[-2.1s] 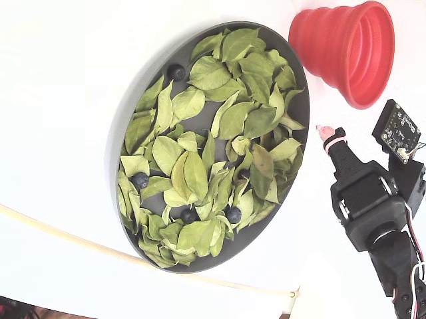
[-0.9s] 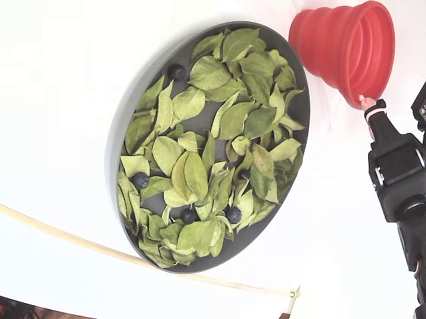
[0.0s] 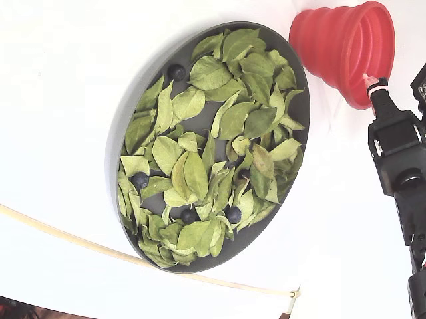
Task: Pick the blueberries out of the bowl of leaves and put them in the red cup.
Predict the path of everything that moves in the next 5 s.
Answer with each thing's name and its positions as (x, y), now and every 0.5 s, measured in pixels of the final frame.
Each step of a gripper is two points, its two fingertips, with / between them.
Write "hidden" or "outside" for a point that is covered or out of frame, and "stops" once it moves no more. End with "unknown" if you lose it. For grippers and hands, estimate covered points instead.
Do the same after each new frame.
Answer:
gripper: (378, 91)/(376, 85) (382, 83)/(379, 73) (367, 92)/(363, 80) (359, 103)/(356, 91) (360, 114)/(356, 103) (341, 135)/(337, 124) (331, 156)/(328, 146) (317, 174)/(313, 165) (296, 192)/(292, 183) (293, 195)/(290, 186) (274, 200)/(271, 192)

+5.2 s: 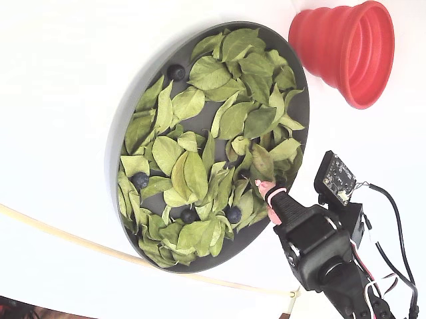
gripper: (267, 200)/(264, 192) (257, 195)/(254, 186) (251, 187)/(248, 179) (251, 179)/(248, 170) (247, 179)/(244, 171) (246, 177)/(244, 172) (245, 177)/(244, 174) (244, 180)/(242, 177) (262, 174)/(260, 171) (277, 169)/(275, 166) (286, 165)/(285, 162)

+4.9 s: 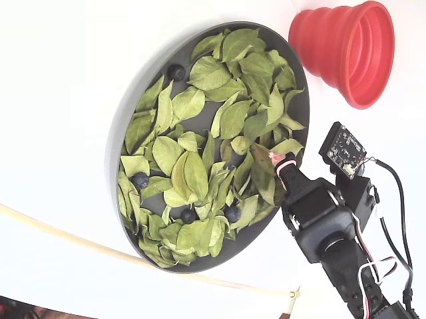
gripper: (284, 167)/(283, 164) (305, 153)/(304, 150) (336, 138)/(334, 135) (358, 123)/(356, 120) (377, 106)/(376, 102) (374, 96)/(373, 93) (378, 87)/(377, 84) (380, 80)/(379, 77) (379, 80)/(375, 67) (367, 86)/(364, 75) (371, 93)/(368, 82)

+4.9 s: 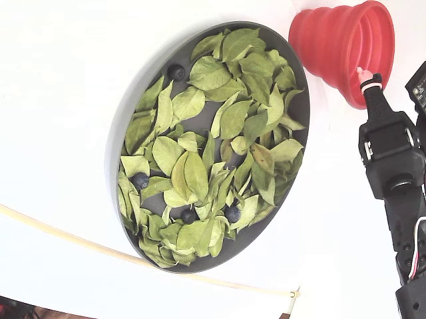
gripper: (372, 91)/(368, 81) (373, 99)/(369, 89) (338, 101)/(334, 92) (333, 100)/(328, 91) (316, 108)/(310, 99) (290, 118)/(283, 110) (266, 121)/(258, 114) (257, 117)/(248, 110) (229, 117)/(219, 110) (210, 119)/(199, 113) (203, 107)/(192, 99)

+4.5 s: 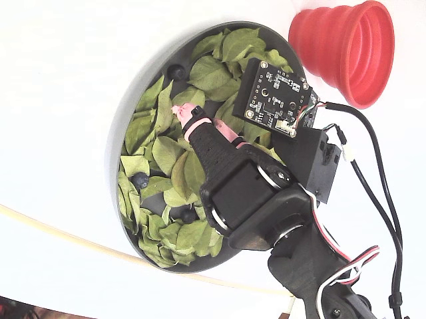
gripper: (210, 119)/(199, 113) (203, 107)/(192, 99) (204, 96)/(193, 88) (199, 85)/(187, 77) (192, 85)/(180, 78) (198, 81)/(187, 74) (198, 80)/(186, 72) (191, 80)/(180, 73) (189, 78)/(179, 71) (186, 77)/(181, 75) (183, 79)/(173, 74)

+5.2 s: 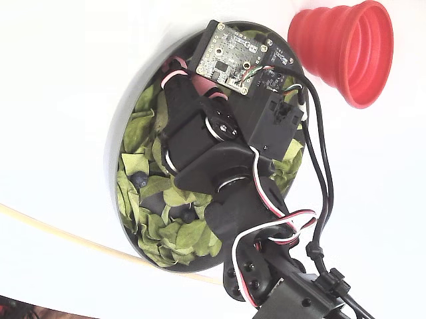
gripper: (181, 80)/(175, 77) (180, 82)/(176, 80) (191, 81)/(187, 79) (199, 87)/(195, 85) (206, 89)/(202, 87) (222, 88)/(218, 85) (245, 96)/(241, 94) (268, 103)/(265, 100) (276, 112)/(273, 110) (309, 109)/(307, 106) (341, 106)/(339, 103)

